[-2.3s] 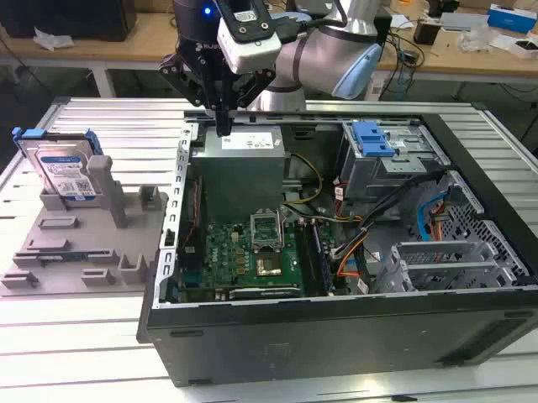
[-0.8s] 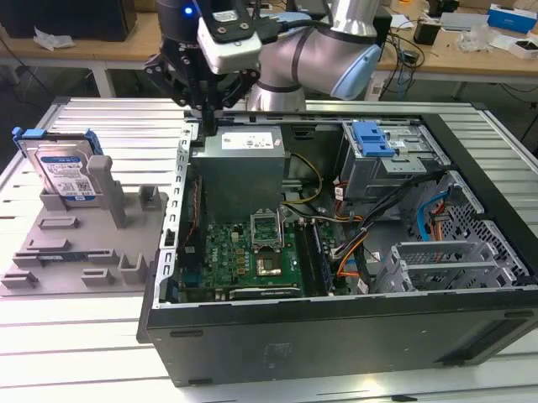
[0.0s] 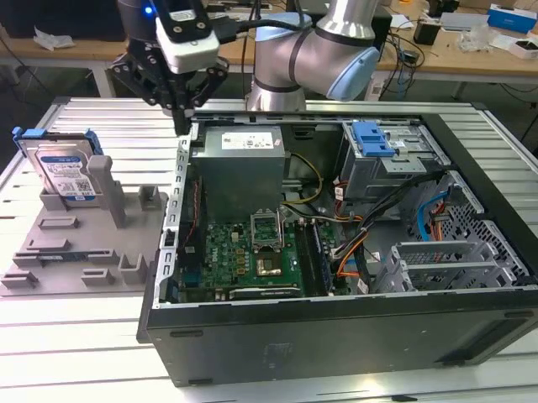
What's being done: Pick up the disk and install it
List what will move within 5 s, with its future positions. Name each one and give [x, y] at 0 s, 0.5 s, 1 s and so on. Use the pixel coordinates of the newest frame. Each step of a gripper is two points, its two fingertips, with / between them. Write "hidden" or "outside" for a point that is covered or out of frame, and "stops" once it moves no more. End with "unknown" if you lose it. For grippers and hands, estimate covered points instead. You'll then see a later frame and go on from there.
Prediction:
gripper: [180, 132]/[180, 132] [159, 129]/[159, 129] [144, 127]/[143, 127] [123, 126]/[122, 126] [105, 123]/[105, 123] [92, 120]/[91, 120] [69, 114]/[69, 113] [65, 112]/[64, 112] stops

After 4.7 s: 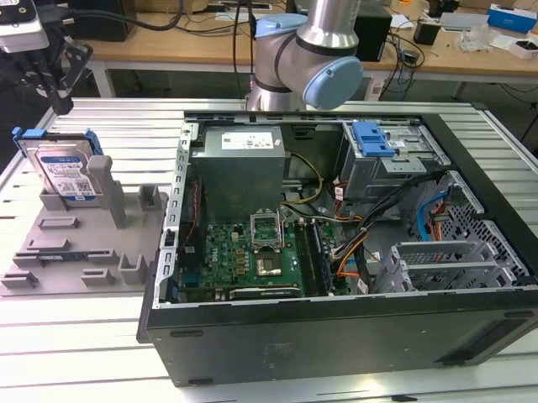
gripper: [65, 112]/[64, 112] [64, 113]/[64, 113] [63, 113]/[63, 114] [63, 114]/[62, 114] [70, 114]/[55, 116] [76, 111]/[47, 118] [76, 111]/[47, 119] [76, 111]/[48, 120] [77, 111]/[51, 122] stops

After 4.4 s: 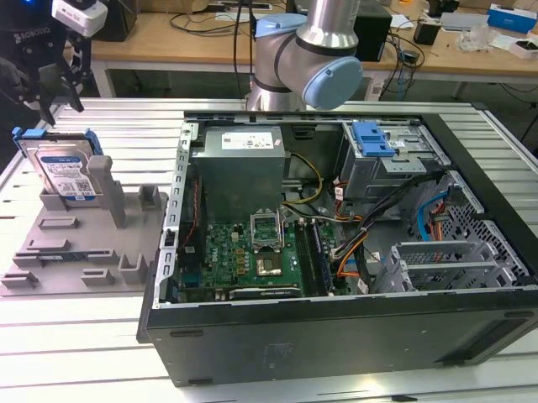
gripper: [76, 111]/[51, 123] [75, 111]/[52, 124] [74, 112]/[53, 125] [73, 112]/[55, 126] [73, 111]/[57, 126] [74, 108]/[59, 123] [74, 108]/[59, 123] [76, 107]/[63, 122] [79, 106]/[67, 121] [78, 106]/[68, 121] [69, 107]/[59, 122]

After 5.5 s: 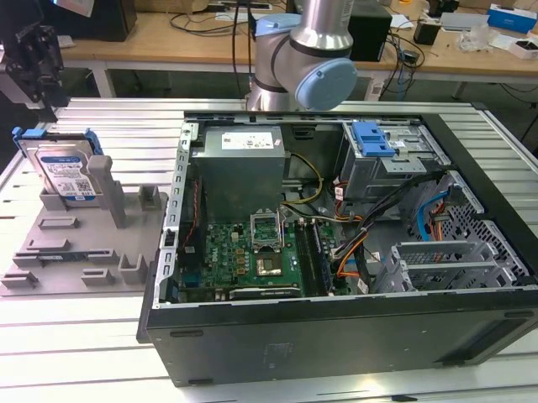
gripper: [60, 108]/[50, 123] [50, 109]/[40, 124] [43, 112]/[33, 126] [40, 114]/[30, 129] [39, 115]/[30, 130] [39, 116]/[29, 130] [39, 117]/[30, 132] [40, 120]/[31, 134] [40, 123]/[31, 137] [41, 126]/[32, 141] [42, 129]/[33, 144]

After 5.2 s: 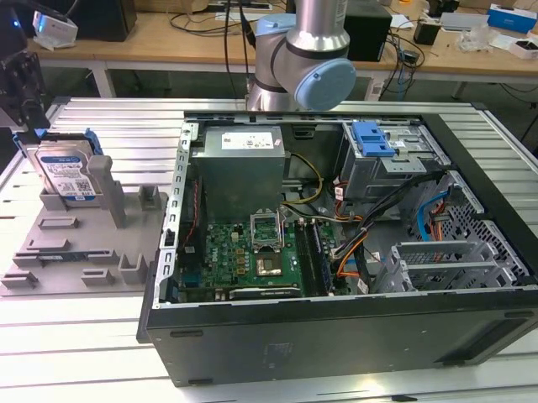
gripper: [42, 130]/[33, 145] [43, 132]/[34, 147] [44, 135]/[36, 150] [45, 137]/[37, 152] [46, 139]/[38, 153] [47, 141]/[39, 156] [48, 143]/[40, 157] [49, 144]/[41, 159] [49, 148]/[43, 159] stops

